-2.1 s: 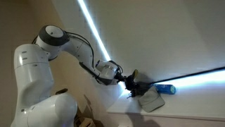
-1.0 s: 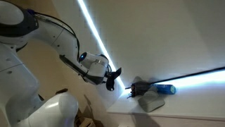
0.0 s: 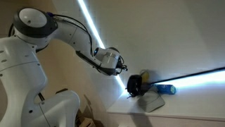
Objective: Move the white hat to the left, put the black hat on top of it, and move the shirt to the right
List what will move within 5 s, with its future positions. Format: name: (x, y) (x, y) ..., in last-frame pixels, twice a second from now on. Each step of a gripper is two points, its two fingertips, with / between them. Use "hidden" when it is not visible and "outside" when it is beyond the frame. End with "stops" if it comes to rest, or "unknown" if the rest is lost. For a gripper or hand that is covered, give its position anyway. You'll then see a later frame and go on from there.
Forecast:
black cap with yellow logo: (137, 84) (143, 91) stops
gripper: (125, 70)/(125, 69) (126, 69)/(125, 69) (124, 75)/(120, 74) (122, 92)/(115, 90) (121, 88)/(114, 86) (124, 77)/(119, 79) (130, 75)/(125, 78) (131, 79)/(126, 82) (131, 79)/(125, 82) (130, 82)/(124, 85) (132, 83)/(126, 86)

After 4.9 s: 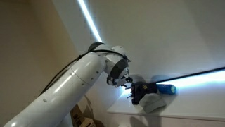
black cap with yellow logo: (143, 91) (143, 91) (143, 91) (142, 91) (142, 91) (142, 91) (143, 86) (146, 85) stops
dark grey garment with orange band: (141, 89) (141, 89) (141, 89) (141, 89) (141, 89) (141, 89) (141, 85) (142, 84) (142, 84) (142, 84) (142, 86)
blue bottle: (164, 89) (164, 89) (164, 89) (164, 89) (164, 89) (164, 89) (165, 88) (169, 85) stops
gripper: (131, 83)/(125, 86) (138, 84)/(132, 86) (138, 84)/(131, 87) (140, 90)/(134, 92) (139, 89)/(136, 90) (139, 88)/(137, 89) (138, 79)/(136, 80) (137, 74)/(135, 76) (138, 79)/(133, 81) (139, 80)/(133, 83) (137, 77)/(131, 81)

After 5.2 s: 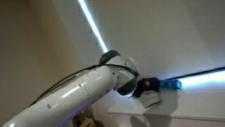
gripper: (133, 79)/(127, 83) (128, 82)/(122, 86) (129, 83)/(124, 87) (130, 84)/(125, 88) (131, 86)/(128, 88) (130, 86)/(130, 87) (132, 86)/(130, 87) (132, 85)/(127, 88) (132, 84)/(126, 88) (141, 84)/(135, 87) (140, 84)/(136, 86)

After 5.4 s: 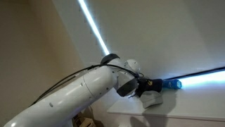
black cap with yellow logo: (149, 87) (148, 87) (148, 86) (149, 85) (153, 86) (158, 86) (162, 86) stops
off-white cap: (152, 98) (152, 98) (152, 98) (152, 98) (154, 99) (155, 100) (156, 100) stops
dark grey garment with orange band: (143, 87) (140, 82) (139, 74) (144, 67) (161, 61) (187, 55) (193, 38) (184, 40) (173, 54) (157, 76) (153, 80)
gripper: (139, 83)/(137, 84) (127, 71)/(126, 71) (124, 58)/(124, 58) (132, 45)/(132, 46) (145, 32)/(144, 32) (154, 7)/(154, 8) outside outside outside (121, 28)/(120, 28) (126, 35)/(126, 35)

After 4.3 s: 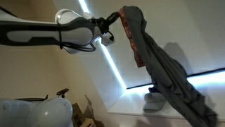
dark grey garment with orange band: (165, 71) (145, 85) (165, 71) (160, 52) (158, 53) (156, 53) (152, 54) (172, 58) (177, 57) (169, 54) (164, 52)
gripper: (121, 12)/(120, 12) (124, 38)/(124, 39) (125, 21)/(124, 21) outside outside (140, 2)/(140, 3) (123, 15)/(123, 16) (136, 7)/(136, 8) (145, 7)/(144, 8) (138, 19)/(137, 20) (139, 18)/(137, 21)

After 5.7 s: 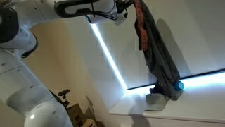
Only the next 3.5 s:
dark grey garment with orange band: (156, 50) (177, 45) (194, 43) (189, 59) (185, 75) (183, 82) (183, 87) (183, 91)
gripper: (134, 0)/(134, 0) outside outside (150, 15)/(149, 16) (151, 32)/(151, 32) (150, 44)/(150, 44) (154, 55)/(153, 55) (154, 56)/(151, 54)

